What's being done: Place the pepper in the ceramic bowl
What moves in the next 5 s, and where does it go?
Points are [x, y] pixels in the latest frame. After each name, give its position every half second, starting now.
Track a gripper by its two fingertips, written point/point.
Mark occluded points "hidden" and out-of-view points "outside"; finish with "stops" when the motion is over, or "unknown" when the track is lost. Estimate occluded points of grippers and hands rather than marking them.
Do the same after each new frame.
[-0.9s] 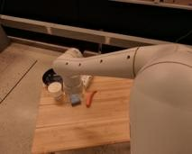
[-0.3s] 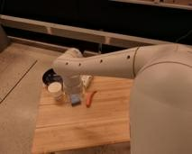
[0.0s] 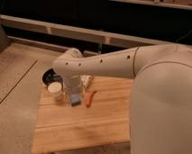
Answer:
robot's right gripper: [66, 101]/[85, 99] [66, 101]/[85, 99] [66, 101]/[85, 99] [64, 96]/[83, 95] [64, 85]/[82, 88] [65, 84]/[83, 86] [71, 82]/[88, 85] [73, 83]/[89, 87] [83, 93]/[97, 99] [85, 95]/[98, 102] [84, 99]/[97, 104]

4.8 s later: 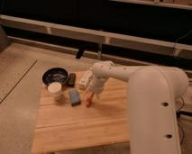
red chili pepper: [90, 99] [90, 99] [89, 96] [87, 92] [85, 87] [82, 83] [77, 79] [68, 75] [60, 71] [55, 70] [54, 71]
robot's right gripper: [84, 97]/[97, 103] [84, 102]/[95, 105] [87, 98]/[89, 98] [84, 90]/[85, 91] [84, 88]/[85, 88] [83, 87]/[84, 87] [73, 80]/[74, 80] [60, 73]/[61, 73] [56, 71]/[57, 71] [52, 71]/[53, 71] [48, 73]/[54, 71]

